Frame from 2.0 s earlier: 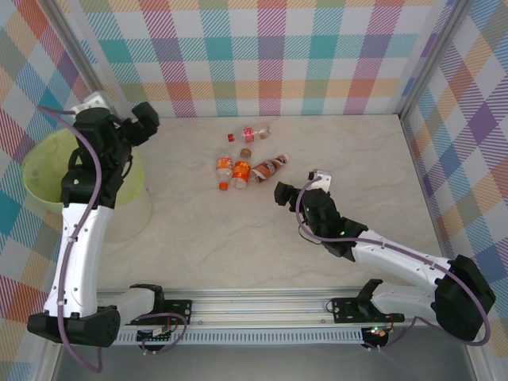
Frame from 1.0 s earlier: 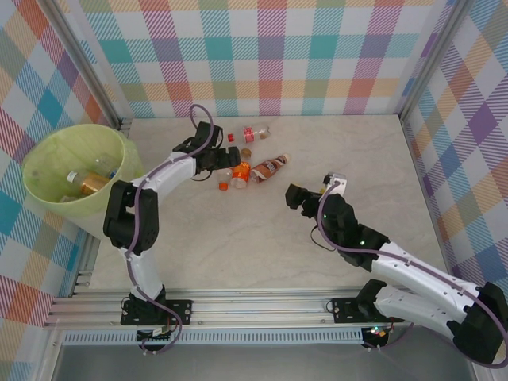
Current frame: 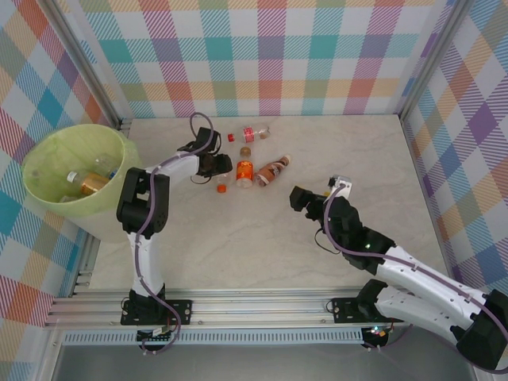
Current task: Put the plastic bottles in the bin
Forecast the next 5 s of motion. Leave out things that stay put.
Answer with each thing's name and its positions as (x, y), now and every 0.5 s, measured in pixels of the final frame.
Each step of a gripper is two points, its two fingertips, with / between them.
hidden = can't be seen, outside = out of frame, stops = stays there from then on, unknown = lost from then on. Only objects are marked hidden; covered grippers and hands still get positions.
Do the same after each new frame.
clear bottle with orange cap: (223, 171) (219, 156) (201, 133) (150, 127) (83, 142) (29, 160) hidden (76, 190) stops
brown coffee bottle: (271, 171) (275, 173) (285, 177) (293, 179) (293, 179) (291, 179) (284, 177) (278, 174) hidden (280, 176) hidden
robot's left gripper: (212, 165)/(223, 162) (211, 146)/(221, 142) (188, 126)/(199, 123) (132, 124)/(146, 119) (61, 139)/(74, 129) (22, 174)/(41, 151) (43, 167)/(71, 139) (127, 134)/(160, 119) (166, 140)/(194, 130) (163, 141)/(191, 132) (163, 143)/(191, 135)
robot's right gripper: (299, 185)/(325, 191) (273, 191)/(299, 187) (255, 190)/(277, 181) (248, 191)/(269, 180) (243, 188)/(264, 176) (237, 186)/(257, 174) (241, 181)/(264, 171) (262, 175)/(290, 175) (279, 181)/(306, 186) (270, 178)/(293, 183) (277, 184)/(292, 187)

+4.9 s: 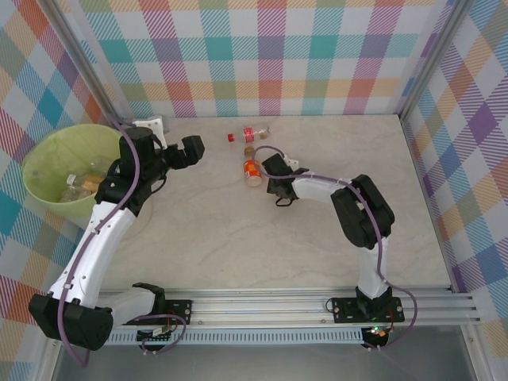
brown coffee bottle: hidden (289, 171) (279, 171) (259, 174) (246, 178) (239, 180) (232, 183) (212, 174) (186, 161) (136, 143) hidden
robot's left gripper: (162, 143)/(191, 135) (167, 145)/(195, 136) (193, 148)/(214, 138) (225, 157)/(240, 147) (234, 156)/(245, 151) (235, 154)/(242, 151) (225, 155)/(232, 152) (202, 145)/(211, 142) (161, 126)/(172, 124) (95, 111)/(111, 107) (35, 132)/(50, 124)
robot's right gripper: (276, 184)/(291, 186) (280, 184)/(294, 186) (274, 187)/(288, 187) (251, 195)/(262, 191) (238, 195)/(247, 190) (236, 196)/(247, 190) (243, 192)/(262, 181) (271, 181)/(298, 177) (275, 177)/(303, 177) stops

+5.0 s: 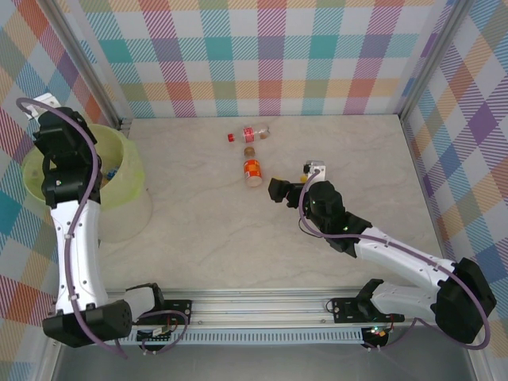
orange-label bottle with gold cap: (252, 167) (252, 167) (252, 167) (252, 167) (252, 167) (252, 167) (252, 169) hidden hidden hidden (75, 176)
robot's left gripper: (36, 132)/(50, 123) (41, 149)/(62, 138) (50, 142)/(81, 122) (106, 121)/(139, 105) (206, 138)/(236, 134) (231, 166)/(256, 161) (246, 171)/(261, 169) (235, 151)/(249, 149) (144, 113)/(163, 107) (51, 165)/(80, 138) (141, 117)/(173, 104)
robot's right gripper: (275, 176)/(301, 176) (278, 173)/(304, 174) (282, 173)/(309, 175) (285, 172)/(311, 177) (288, 174)/(314, 180) (298, 180)/(323, 187) (304, 183)/(329, 190) (303, 182)/(329, 188) (292, 185)/(319, 188) (281, 182)/(308, 184) (286, 180)/(314, 184)

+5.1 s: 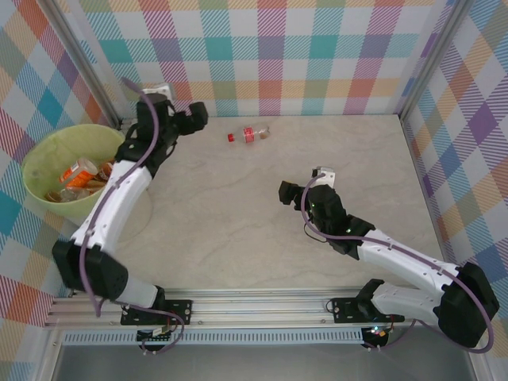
clear bottle with red cap: (250, 134) (250, 134) (251, 135) (254, 135) (255, 136) (256, 137) (256, 137) (256, 137) (254, 138) (247, 141) (173, 120)
robot's left gripper: (163, 113)/(192, 103) (217, 128)/(238, 122) (227, 130)/(245, 122) (235, 136)/(255, 135) (240, 140)/(256, 144) (240, 156)/(245, 158) (238, 155)/(238, 155) (232, 147)/(254, 148) (243, 146)/(254, 147) (242, 151)/(248, 152) (196, 138)/(203, 137)
robot's right gripper: (287, 180)/(315, 184) (292, 183)/(320, 187) (293, 181)/(322, 185) (292, 181)/(321, 185) (292, 182)/(321, 185) (293, 181)/(321, 186) (297, 180)/(325, 186) (297, 181)/(325, 186) (298, 180)/(327, 185) (300, 181)/(329, 187) (302, 182)/(329, 188)

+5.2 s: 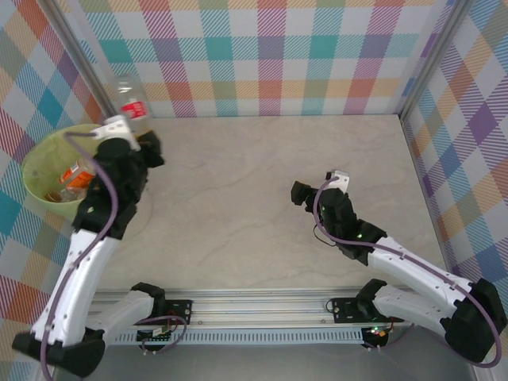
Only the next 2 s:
orange-label bottle with gold cap: (75, 176) (71, 176) (70, 173) (69, 172) (68, 169)
clear bottle with red cap: (134, 107) hidden (98, 172) (98, 171) (95, 168)
robot's left gripper: (133, 134)/(140, 130) (78, 182)/(103, 155) (139, 159)/(170, 147) (134, 205)/(161, 193) (155, 196)/(181, 190)
robot's right gripper: (301, 181)/(329, 187) (300, 178)/(329, 182) (351, 175)/(382, 185) (349, 202)/(377, 206) (337, 185)/(363, 186)

